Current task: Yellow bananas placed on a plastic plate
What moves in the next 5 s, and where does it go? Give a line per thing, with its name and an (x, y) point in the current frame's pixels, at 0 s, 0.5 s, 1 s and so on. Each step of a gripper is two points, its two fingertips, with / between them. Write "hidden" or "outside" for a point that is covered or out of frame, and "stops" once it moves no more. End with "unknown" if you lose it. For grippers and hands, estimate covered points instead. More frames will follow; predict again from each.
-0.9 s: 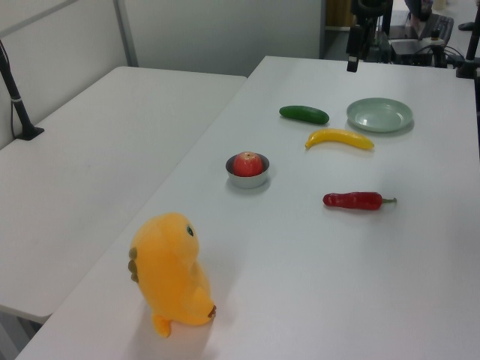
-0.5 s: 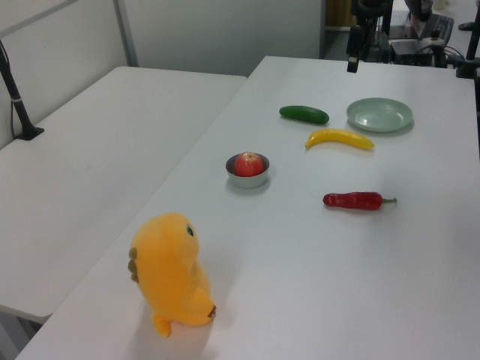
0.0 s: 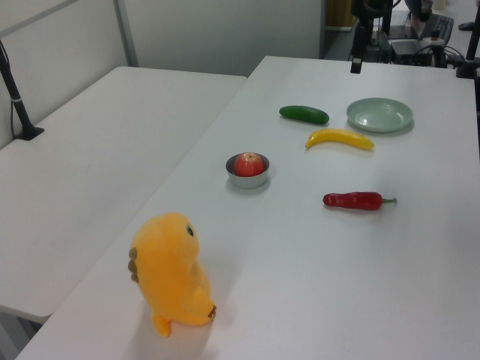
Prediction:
yellow banana: (340, 137) (340, 137) (340, 137) (340, 137) (340, 137) (340, 137) (340, 137) (340, 138) (341, 139) (342, 129) (352, 103)
gripper: (360, 60)/(355, 72) (362, 58)/(362, 70) (359, 73)/(356, 85) (356, 88)/(351, 99) (347, 107)/(341, 120) (344, 121)/(339, 135) (343, 129)/(338, 141) (342, 135)/(340, 141) (342, 136)/(340, 141) (342, 128)/(341, 132) (352, 93)/(351, 97)

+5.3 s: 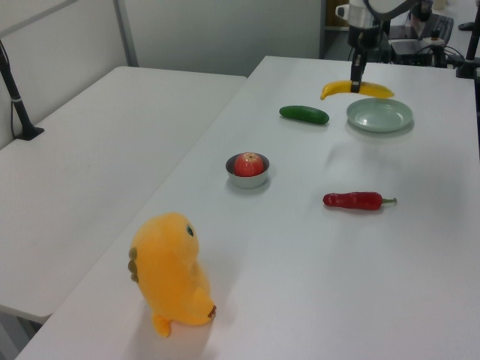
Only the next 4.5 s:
yellow banana: (357, 88) (381, 79) (383, 95) (379, 107) (378, 109) stops
gripper: (357, 87)/(356, 91) (380, 78)/(379, 82) (381, 94)/(381, 98) (376, 106)/(376, 110) (377, 103)/(376, 112) (378, 98)/(376, 112) (384, 71)/(376, 83) (388, 29)/(371, 36) (379, 40)/(365, 49) (362, 53)/(353, 64)

